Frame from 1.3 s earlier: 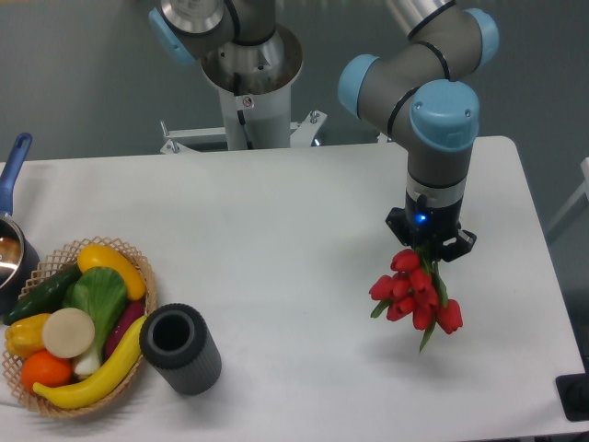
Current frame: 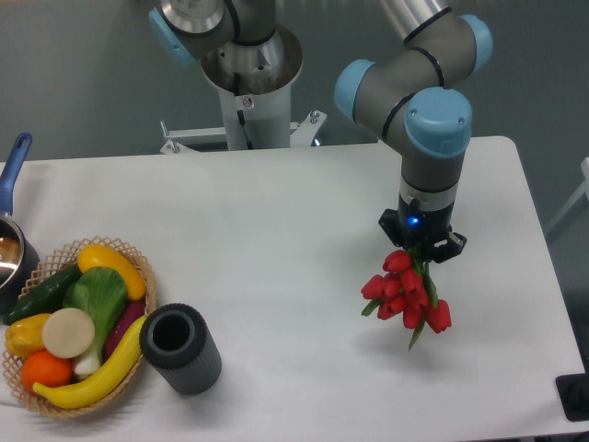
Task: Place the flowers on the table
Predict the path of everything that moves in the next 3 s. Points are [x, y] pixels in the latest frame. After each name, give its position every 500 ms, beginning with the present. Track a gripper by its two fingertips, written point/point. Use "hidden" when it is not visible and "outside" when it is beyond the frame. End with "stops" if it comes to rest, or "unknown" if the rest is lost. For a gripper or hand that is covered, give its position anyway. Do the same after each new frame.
red tulip bouquet: [412, 278] [393, 284] [372, 295] [352, 306] [353, 312] stops
gripper: [422, 264]/[412, 260] [405, 272]/[393, 267] [381, 279]/[368, 273] [370, 296]/[352, 287] [382, 300]/[344, 280] [403, 295]/[355, 277] [434, 278]/[383, 263]

